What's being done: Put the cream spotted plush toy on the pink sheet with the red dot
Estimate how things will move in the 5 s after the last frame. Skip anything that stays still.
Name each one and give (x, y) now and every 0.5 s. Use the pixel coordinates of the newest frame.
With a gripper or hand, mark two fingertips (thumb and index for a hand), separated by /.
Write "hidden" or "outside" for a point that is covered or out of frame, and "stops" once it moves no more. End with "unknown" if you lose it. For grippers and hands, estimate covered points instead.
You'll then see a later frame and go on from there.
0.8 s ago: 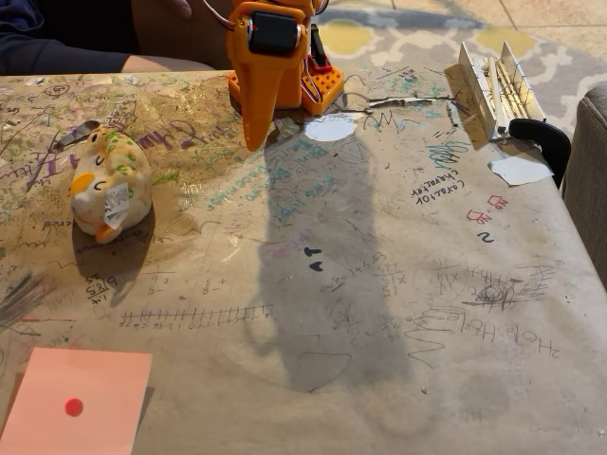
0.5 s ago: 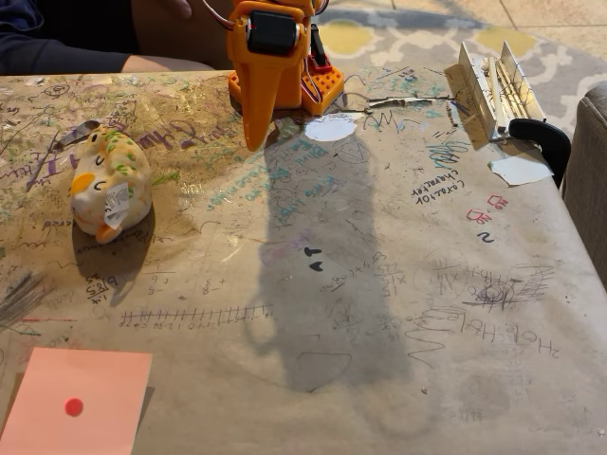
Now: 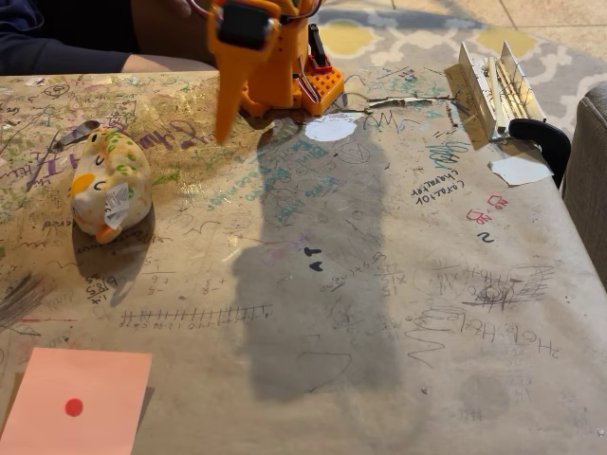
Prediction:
cream spotted plush toy: (111, 184) (111, 184) (110, 185) (101, 191) (101, 190) (180, 105) hidden hidden (103, 320) stops
orange robot gripper: (221, 143)/(227, 133) (148, 159)/(168, 138) (101, 176)/(129, 148) (82, 197)/(112, 165) (88, 195)/(108, 166) (168, 117)/(183, 99) outside outside (14, 85)/(57, 100) outside outside
person's hand: (188, 16)/(171, 4) (187, 16)/(171, 4) (185, 16)/(169, 3) (182, 15)/(165, 3) (179, 13)/(162, 2) outside outside (185, 9)/(169, 1) outside (207, 11)/(190, 2) (197, 9)/(181, 1)

